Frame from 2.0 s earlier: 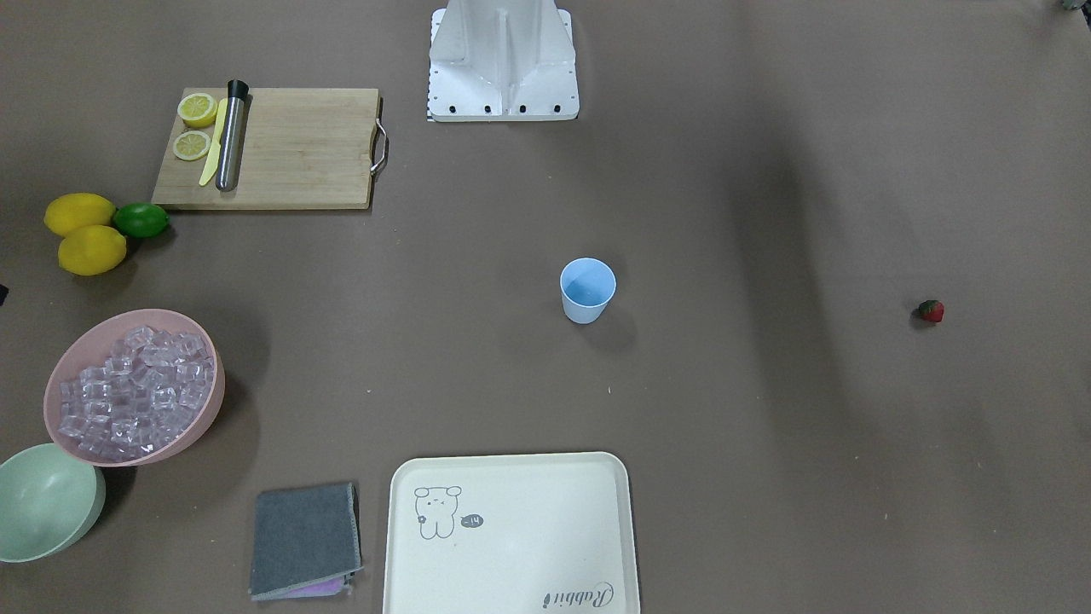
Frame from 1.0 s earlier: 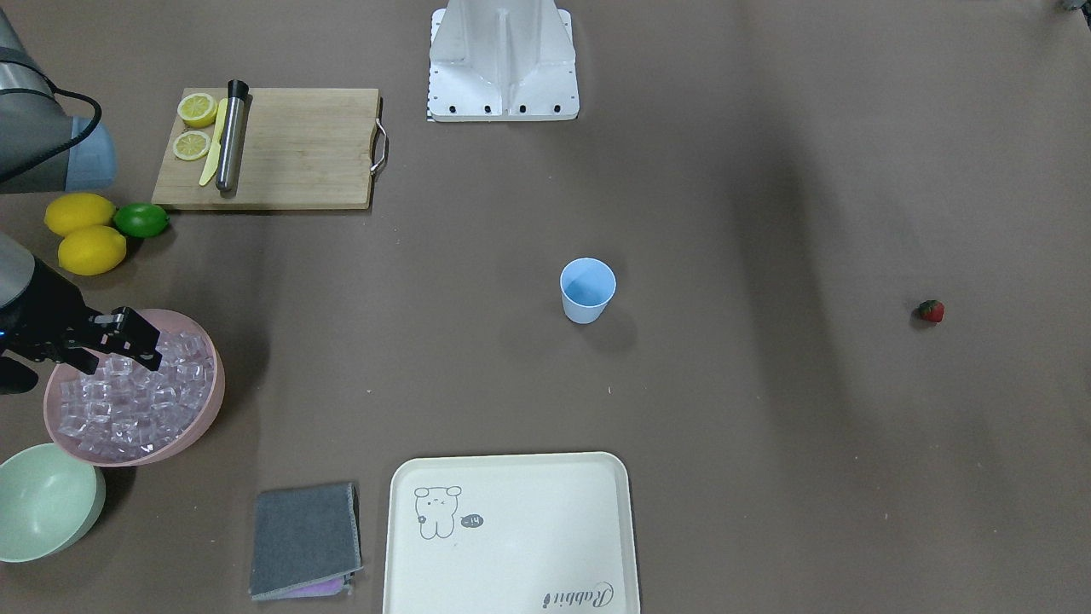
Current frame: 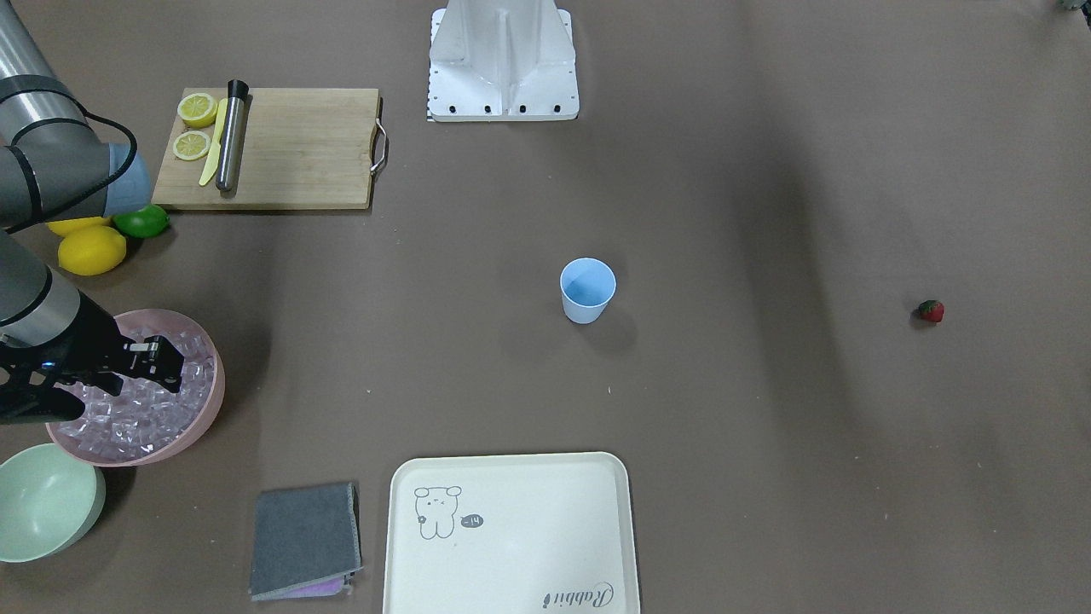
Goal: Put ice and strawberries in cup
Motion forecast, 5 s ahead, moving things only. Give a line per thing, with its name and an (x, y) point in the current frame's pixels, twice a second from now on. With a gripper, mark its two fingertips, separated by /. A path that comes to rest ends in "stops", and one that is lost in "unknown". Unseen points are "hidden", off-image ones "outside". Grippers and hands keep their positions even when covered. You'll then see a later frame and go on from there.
clear ice cube: (150, 380) (150, 380) (152, 380) (155, 381) (156, 382) (145, 385) (175, 378) (306, 342) (454, 300) (529, 280) (559, 272)
black robot gripper: (142, 389)/(176, 389) (138, 386)/(178, 385) (136, 383)/(180, 382) (136, 382)/(181, 380) (142, 382)/(171, 379) (133, 385)/(157, 384) (164, 377)/(185, 375) (296, 340)/(316, 337) (445, 299)/(463, 296) (520, 278)/(538, 275) (551, 270)/(569, 269)

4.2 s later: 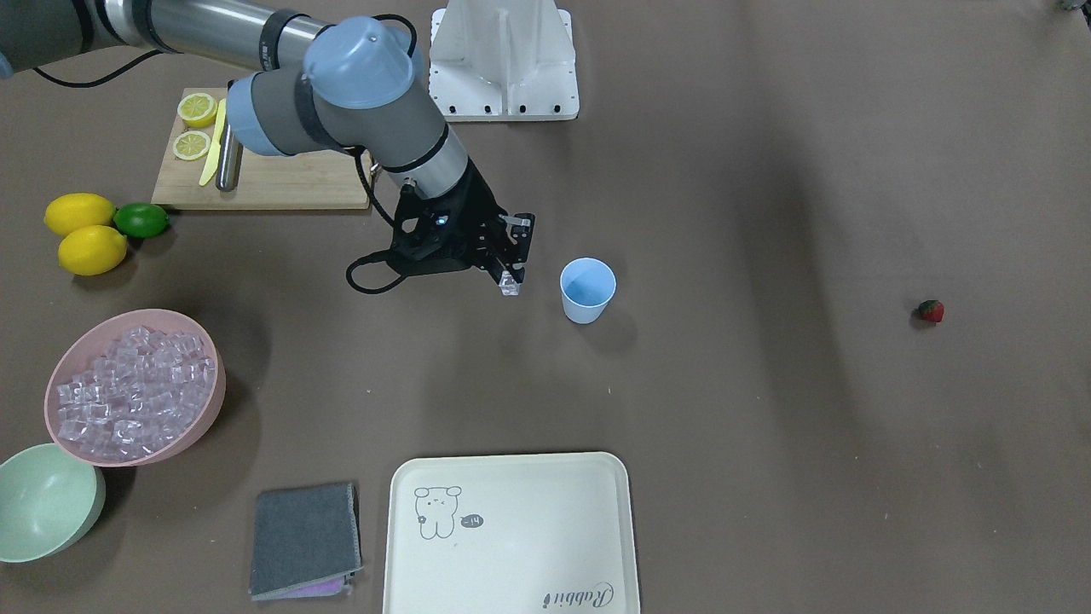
clear ice cube: (510, 285) (540, 277) (571, 270) (583, 284) (586, 297) stops
black robot gripper: (501, 283)/(518, 280) (532, 275)/(550, 273) (562, 266)/(581, 266) (565, 266)/(596, 265) (567, 269)/(596, 262) (539, 282)/(545, 262) (384, 322)/(390, 302) (232, 361)/(237, 341) (167, 376)/(174, 358) (153, 381)/(167, 368) (147, 387)/(172, 379)

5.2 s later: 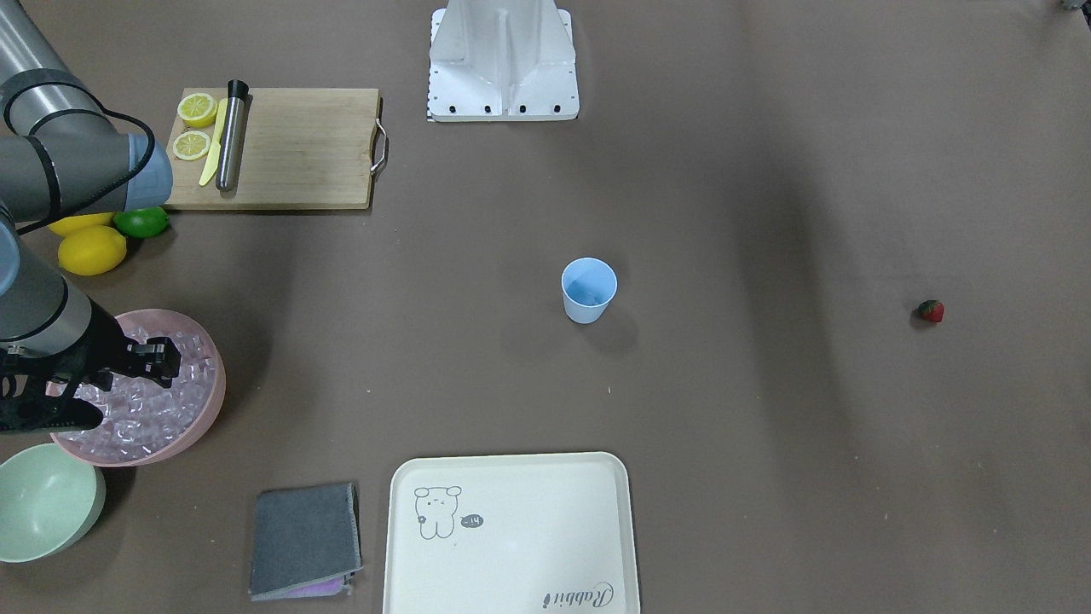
clear ice cube: (164, 397) (164, 397) (164, 398) (164, 401) (164, 402) (165, 401) (163, 394) (146, 355) (246, 318) (388, 282) (530, 246)
black robot gripper: (140, 391)/(170, 384) (142, 405)/(177, 399) (143, 419)/(184, 412) (142, 416)/(188, 406) (144, 411)/(187, 402) (148, 406)/(183, 399) (148, 395)/(178, 390) (131, 356)/(163, 351) (231, 320)/(262, 315) (374, 284)/(403, 279) (516, 247)/(543, 244)

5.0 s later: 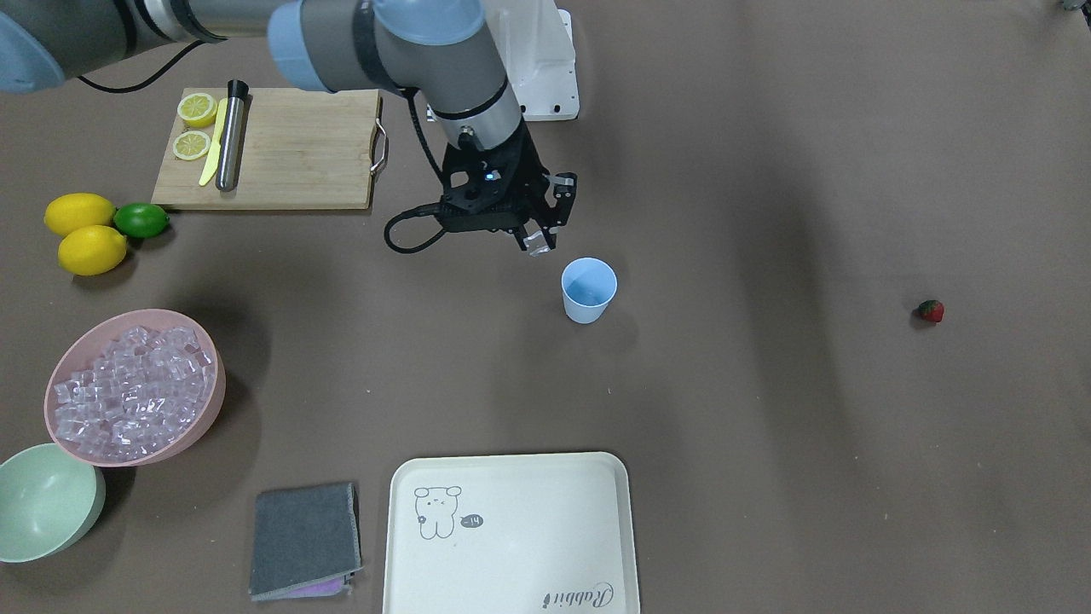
clear ice cube: (537, 244) (554, 261) (571, 278) (585, 292) stops
black robot gripper: (523, 246)/(551, 242) (538, 254)/(574, 251) (553, 263)/(597, 261) (548, 274)/(596, 271) (469, 297)/(500, 285) (390, 319)/(405, 300) (288, 347)/(295, 324) (154, 380)/(163, 359) (93, 408)/(110, 390) (85, 418)/(107, 402) (92, 418)/(116, 404)

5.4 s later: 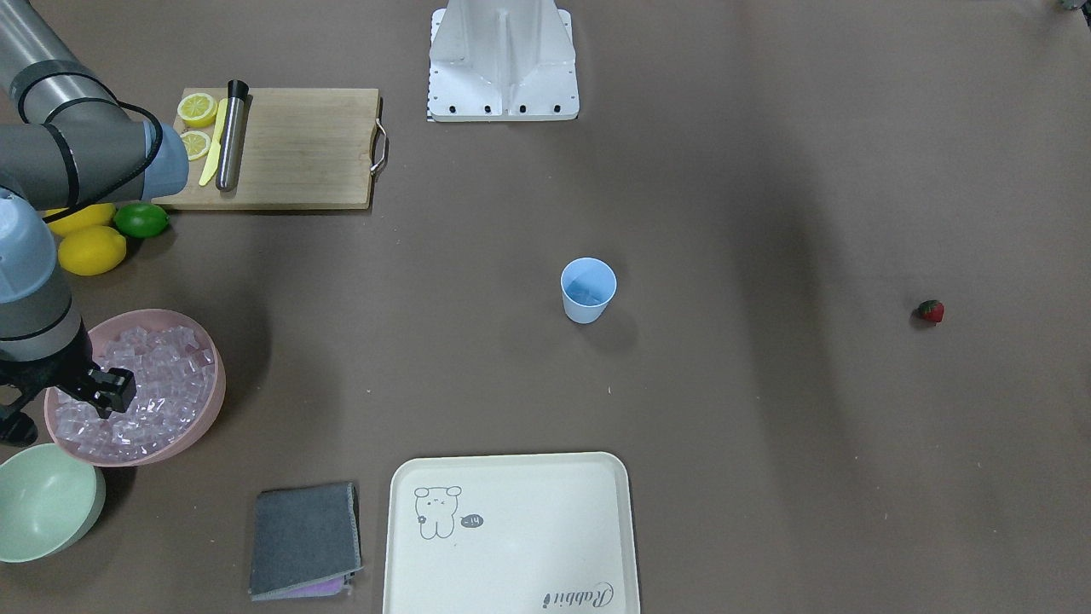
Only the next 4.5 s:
black robot gripper: (99, 418)/(124, 406) (91, 416)/(121, 405) (83, 413)/(117, 405) (76, 411)/(113, 404) (76, 408)/(115, 401) (77, 404)/(116, 399) (78, 399)/(116, 397) (80, 396)/(113, 395) (83, 394)/(108, 394) (78, 374)/(103, 374)

